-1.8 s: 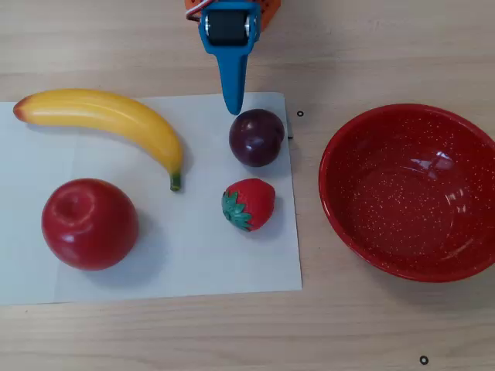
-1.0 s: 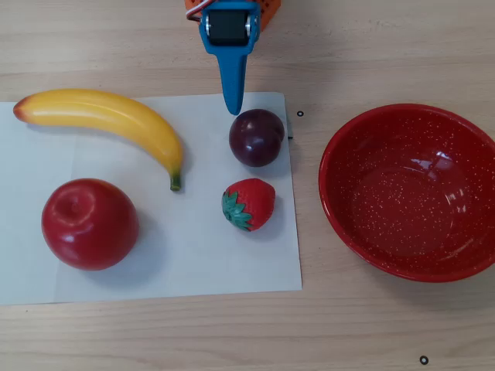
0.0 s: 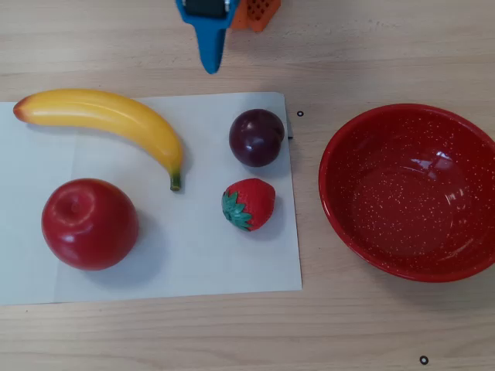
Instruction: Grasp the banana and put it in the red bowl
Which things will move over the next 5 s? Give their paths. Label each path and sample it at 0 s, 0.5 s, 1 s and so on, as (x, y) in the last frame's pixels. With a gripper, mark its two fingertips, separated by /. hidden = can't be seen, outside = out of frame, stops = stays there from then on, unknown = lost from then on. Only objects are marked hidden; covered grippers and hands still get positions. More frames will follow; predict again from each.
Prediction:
yellow banana: (108, 121) (108, 121) (108, 121) (108, 121) (108, 121) (108, 121) (108, 121) (108, 122) (107, 127) (114, 108) (93, 96)
blue robot gripper: (211, 73)/(213, 68) (175, 74)/(180, 70) (138, 82)/(147, 72) (101, 118)/(125, 77) (81, 144)/(123, 75) (86, 155)/(127, 81) (92, 165)/(128, 95) (101, 164)/(129, 102) (109, 157)/(127, 110) (116, 128)/(130, 91) (97, 120)/(117, 80)

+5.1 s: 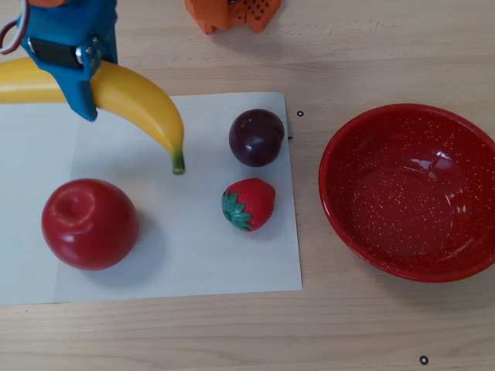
yellow banana: (87, 94) (224, 95) (357, 92) (437, 101) (447, 136) (456, 171) (441, 166) (437, 164) (454, 172) stops
blue robot gripper: (92, 120)/(113, 78) (226, 125)/(232, 81) (355, 127)/(343, 84) (434, 128)/(403, 92) (450, 138)/(411, 106) (466, 147)/(418, 121) (372, 78)/(356, 65) (290, 26)/(288, 19) (230, 48)/(230, 42) (234, 106)/(234, 98) (227, 121)/(228, 112)

